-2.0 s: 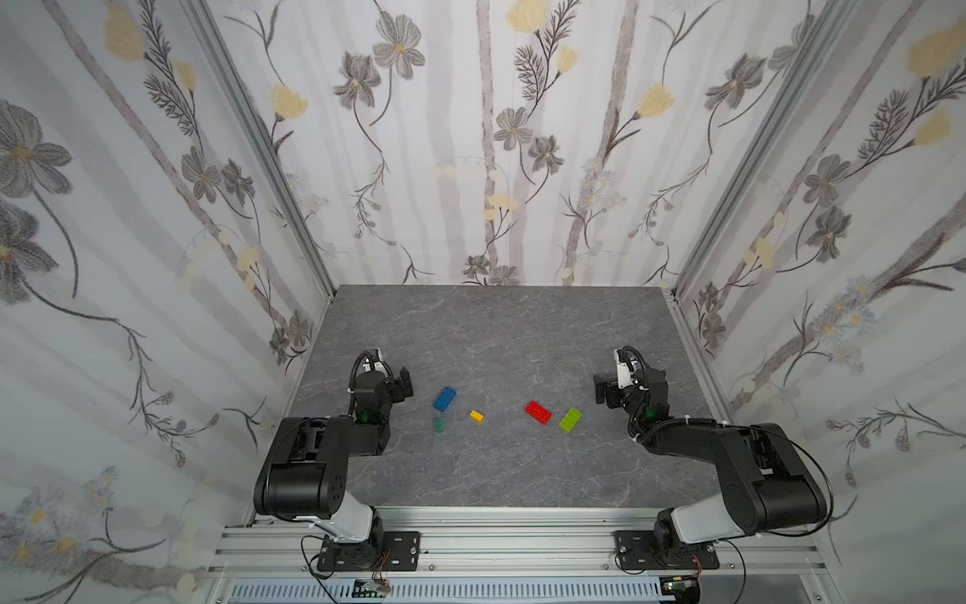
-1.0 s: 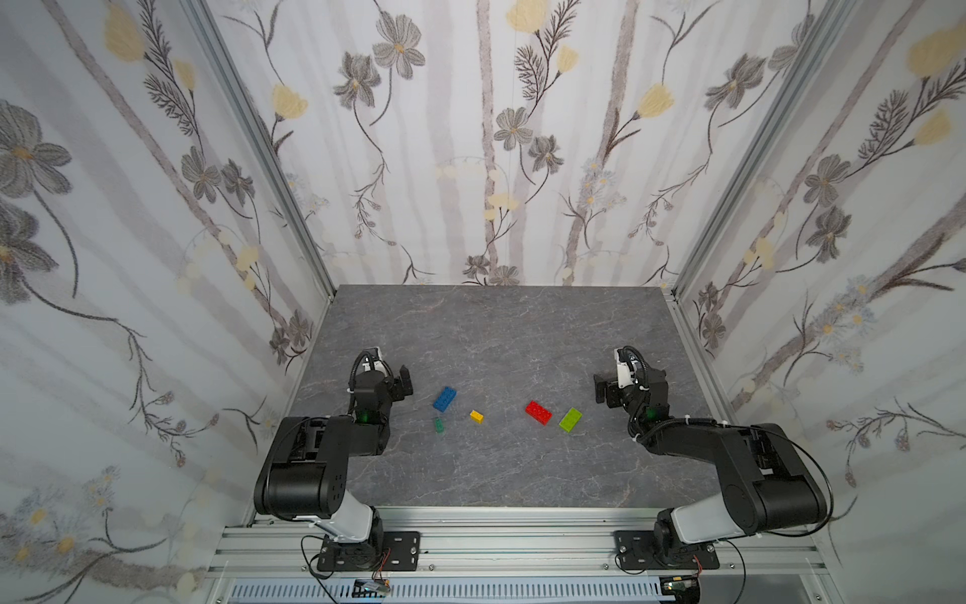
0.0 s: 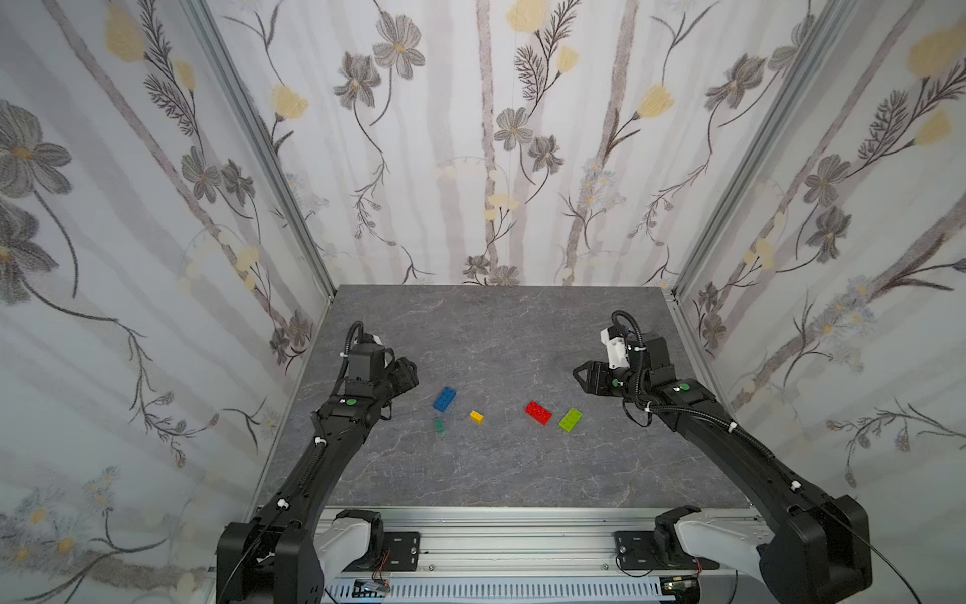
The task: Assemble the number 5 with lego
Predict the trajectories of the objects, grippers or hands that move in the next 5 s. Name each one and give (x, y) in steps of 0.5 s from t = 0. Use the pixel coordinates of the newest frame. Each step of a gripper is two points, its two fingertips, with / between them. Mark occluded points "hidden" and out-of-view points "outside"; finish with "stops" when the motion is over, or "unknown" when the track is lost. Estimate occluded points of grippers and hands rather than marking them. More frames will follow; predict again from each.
small yellow lego brick: (477, 417) (477, 417) (477, 417) hidden hidden hidden hidden hidden hidden hidden (552, 402)
robot's left gripper: (394, 377)/(413, 366) (413, 431)/(431, 418) (413, 444)/(430, 429) (413, 447)/(431, 431) (414, 448)/(431, 433) (429, 444)/(447, 431) (454, 433)/(473, 424) stops
robot's right gripper: (575, 372)/(594, 374) (497, 402)/(513, 395) (470, 414)/(484, 405) (467, 418)/(478, 410) (473, 418)/(477, 414) (484, 415)/(488, 412) (528, 426)/(533, 424) (546, 425)/(551, 424) (551, 408)/(556, 407) (548, 396)/(553, 395) (549, 398)/(554, 397)

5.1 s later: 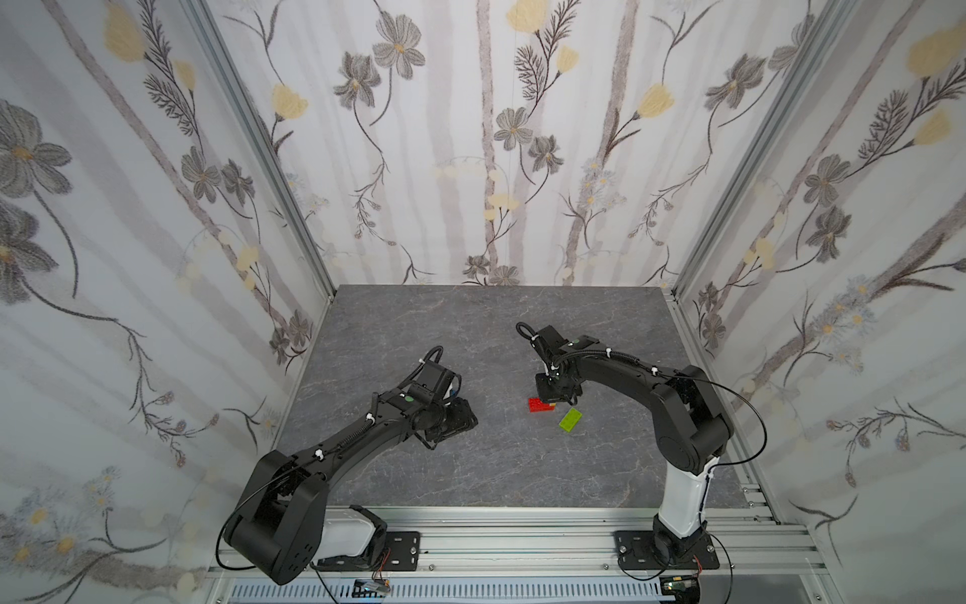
robot's left gripper: (457, 430)/(477, 422) (455, 431)/(474, 423) (454, 432)/(473, 424) (454, 431)/(473, 423) (442, 428)/(463, 420) (414, 440)/(433, 428) (425, 434)/(441, 424) (430, 428)/(443, 422) (438, 424)/(443, 422) stops
robot's right gripper: (549, 399)/(554, 398) (550, 403)/(555, 403) (550, 405)/(555, 405) (548, 401)/(558, 400) (543, 395)/(559, 393) (504, 406)/(519, 402) (507, 417)/(523, 413) (521, 416)/(537, 413) (555, 406)/(571, 405) (571, 410)/(586, 412) (565, 406)/(579, 408)

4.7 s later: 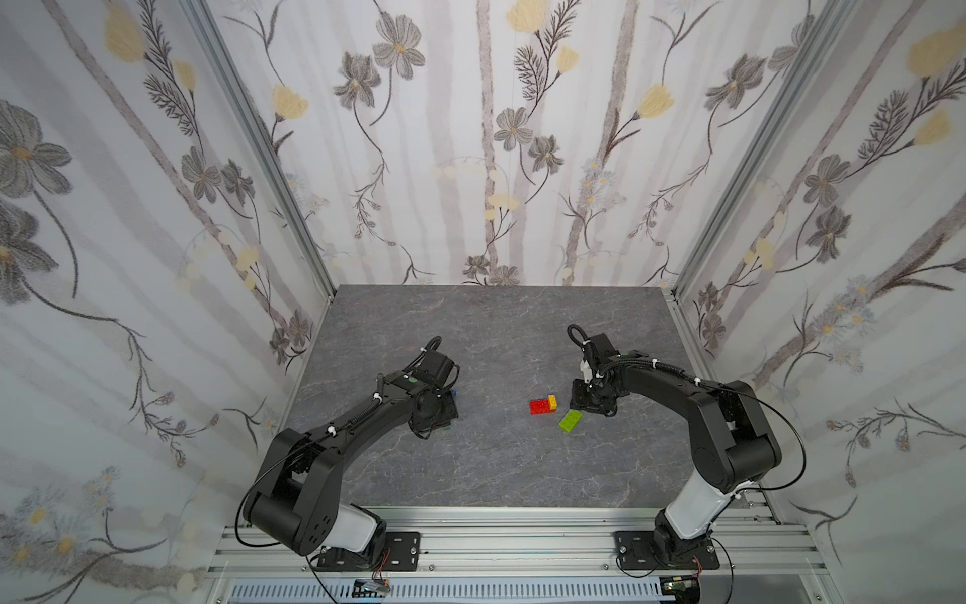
lime green lego brick: (571, 420) (565, 422) (554, 424) (536, 426) (519, 431) stops
robot's left gripper: (444, 421)/(447, 420) (444, 425)/(447, 424) (447, 426)/(450, 424) (449, 426)/(452, 425) (459, 425)/(462, 424) (484, 424)/(487, 423) (504, 426)/(507, 426) (504, 429)/(507, 429) (504, 430)/(507, 429) stops
robot's right gripper: (571, 407)/(585, 409) (565, 412)/(577, 414) (556, 429)/(567, 430) (541, 431)/(551, 431) (518, 434)/(529, 433) (537, 426)/(550, 427) (558, 425)/(572, 427) stops

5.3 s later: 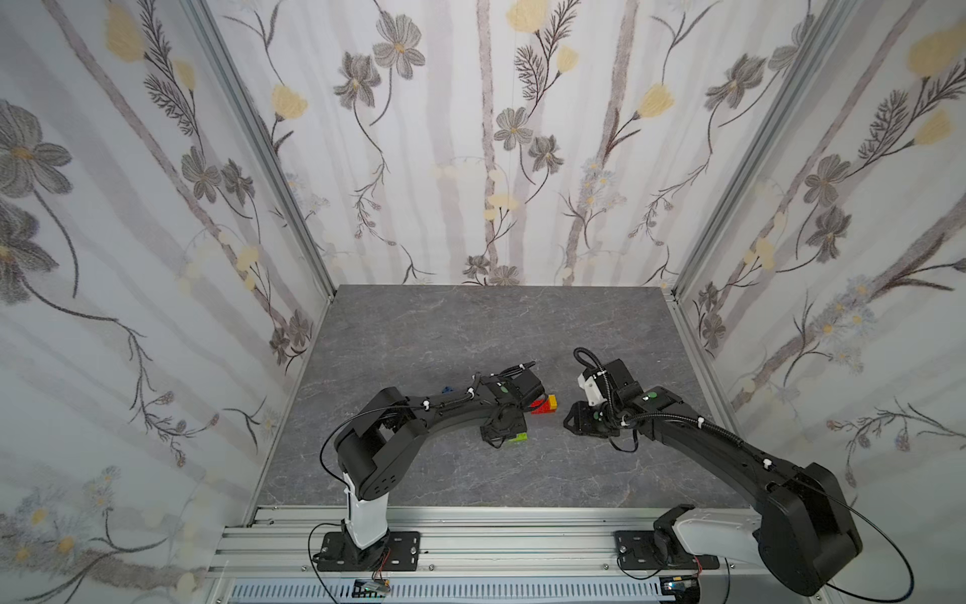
blue lego brick: (445, 399) hidden hidden (445, 399) (445, 399) (445, 399) (444, 398) (444, 397) hidden (504, 403) (507, 411)
robot's left gripper: (501, 436)/(504, 435) (499, 423)/(502, 423) (490, 414)/(507, 413) (444, 396)/(473, 395) (431, 394)/(456, 396) (432, 401)/(453, 403) (433, 403)/(449, 406) (439, 405)/(449, 407) (471, 406)/(480, 412) (494, 408)/(499, 417) (498, 415)/(500, 424)
robot's right gripper: (564, 425)/(578, 427) (565, 424)/(579, 426) (562, 417)/(577, 420) (559, 415)/(575, 416) (563, 425)/(580, 425) (564, 426)/(581, 427) (567, 428)/(583, 429) (567, 428)/(583, 429) (570, 431)/(587, 432) (575, 431)/(592, 432) (579, 433)/(596, 434)

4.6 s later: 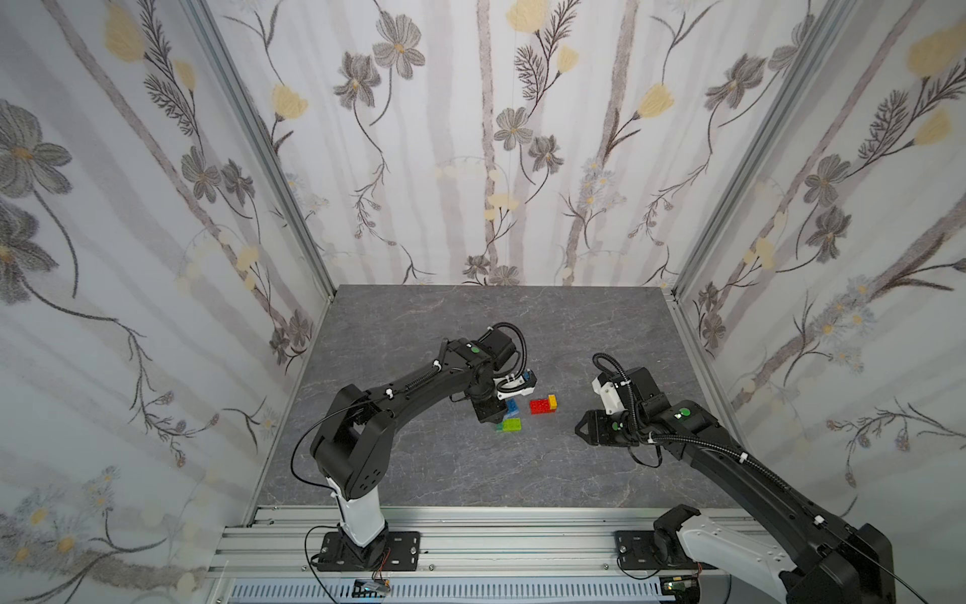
robot's left gripper: (495, 411)/(499, 421) (498, 416)/(500, 425) (499, 415)/(501, 424) (499, 417)/(500, 426) (501, 418)/(502, 427) (500, 419)/(502, 428) (499, 420)/(502, 429) (499, 419)/(502, 428) (492, 402)/(505, 434) (487, 391)/(503, 424) (451, 375)/(485, 394)

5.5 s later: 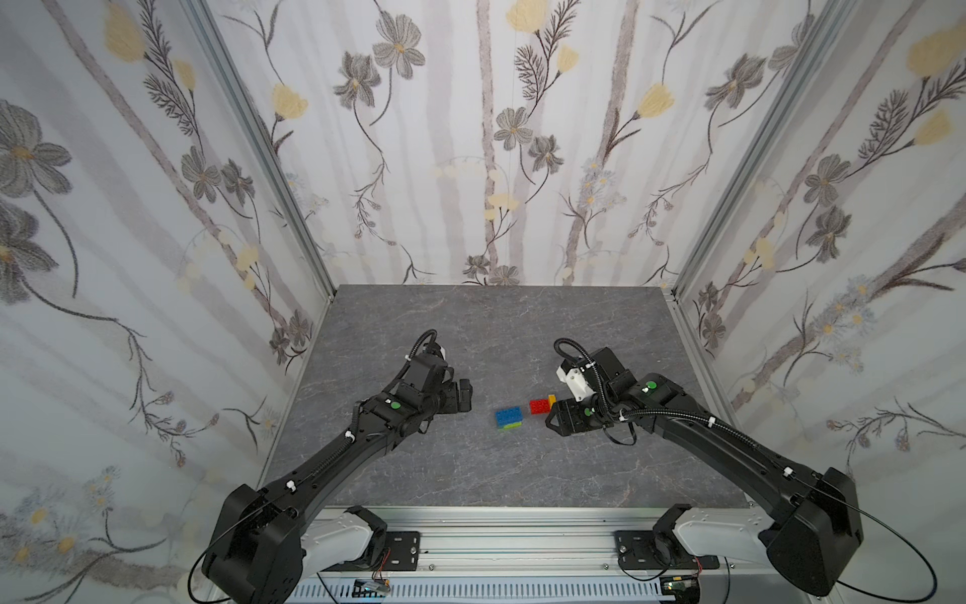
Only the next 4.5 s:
robot's left gripper: (433, 392)/(470, 390) (428, 412)/(461, 398) (437, 418)/(466, 407) (432, 425)/(461, 414) (430, 433)/(458, 421) stops
robot's right gripper: (547, 424)/(571, 419) (523, 429)/(548, 424) (501, 421)/(527, 403) (491, 420)/(511, 397) (494, 430)/(513, 409) (492, 451)/(509, 428) (499, 446)/(514, 426) (501, 449)/(511, 435) (502, 447)/(509, 438) (509, 432)/(517, 423)

